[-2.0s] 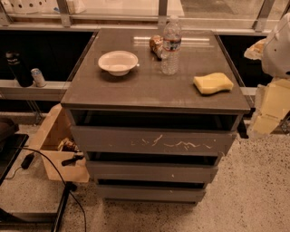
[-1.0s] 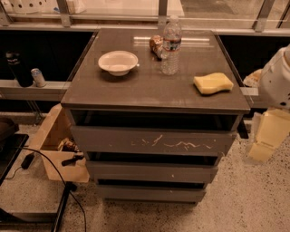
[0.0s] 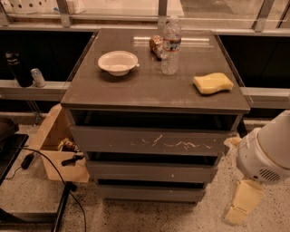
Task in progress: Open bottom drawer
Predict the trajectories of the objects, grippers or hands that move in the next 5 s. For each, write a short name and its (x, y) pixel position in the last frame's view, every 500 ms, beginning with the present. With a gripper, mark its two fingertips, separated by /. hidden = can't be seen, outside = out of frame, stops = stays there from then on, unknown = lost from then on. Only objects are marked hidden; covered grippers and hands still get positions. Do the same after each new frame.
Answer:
robot gripper with yellow fingers: (225, 142)/(228, 222) (219, 154)/(222, 230) (220, 164)/(222, 230) (217, 181)/(218, 230) (207, 197)/(209, 230) (198, 208)/(201, 230) (190, 208)/(193, 230) (188, 207)/(189, 230) (187, 205)/(186, 230) (186, 202)/(186, 230) (185, 193)/(186, 230)

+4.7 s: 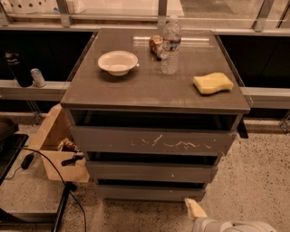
robot gripper with yellow fingers: (186, 199)/(186, 230) (185, 190)/(186, 230) (184, 191)/(185, 230) (182, 196)/(184, 230) (180, 203)/(182, 230) (177, 206)/(179, 230) (175, 205)/(177, 230) (172, 203)/(175, 230) (170, 201)/(173, 230) (170, 197)/(173, 230) (169, 195)/(173, 230)

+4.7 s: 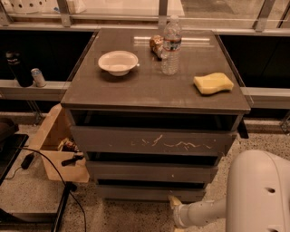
robot gripper with yellow fingers: (169, 196)/(173, 230) (168, 194)/(172, 230) (167, 191)/(171, 230) (167, 189)/(171, 230) (167, 187)/(172, 229) (168, 185)/(172, 227) (169, 184)/(174, 226) (171, 183)/(175, 224) (172, 183)/(175, 223) (173, 184)/(177, 224) (175, 187)/(178, 228)

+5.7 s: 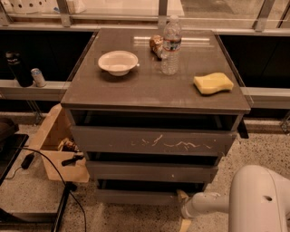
gray drawer: (151, 194) (151, 195) (151, 196) (151, 197) (151, 198) (151, 198) (150, 199) (150, 201) stops
robot gripper with yellow fingers: (178, 190)/(180, 230) (179, 193)/(182, 230) (180, 194)/(183, 230) (182, 196)/(184, 230) (183, 198)/(185, 230) (183, 199)/(186, 230) (183, 201)/(185, 230) (183, 203)/(185, 230) (182, 203)/(185, 230) (181, 202)/(184, 230) (179, 200)/(181, 230)

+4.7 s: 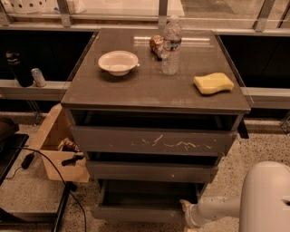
robot gripper with yellow fingers: (181, 200)/(183, 230) (179, 200)/(180, 230) (178, 205)/(178, 224) (177, 212)/(178, 216) (177, 213)/(178, 215) (176, 209)/(176, 212) (174, 205)/(175, 208) (173, 203)/(174, 205) (173, 203)/(174, 205) (173, 201)/(174, 207) (174, 195)/(176, 214)

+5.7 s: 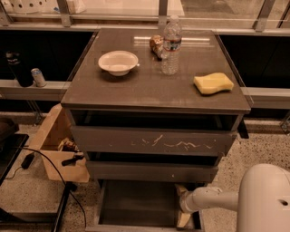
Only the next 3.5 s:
robot gripper with yellow fingers: (176, 185)/(179, 227) (174, 193)/(175, 216) (173, 203)/(173, 205) (173, 205)/(174, 208) (174, 208)/(175, 211) (175, 210)/(176, 213) stops

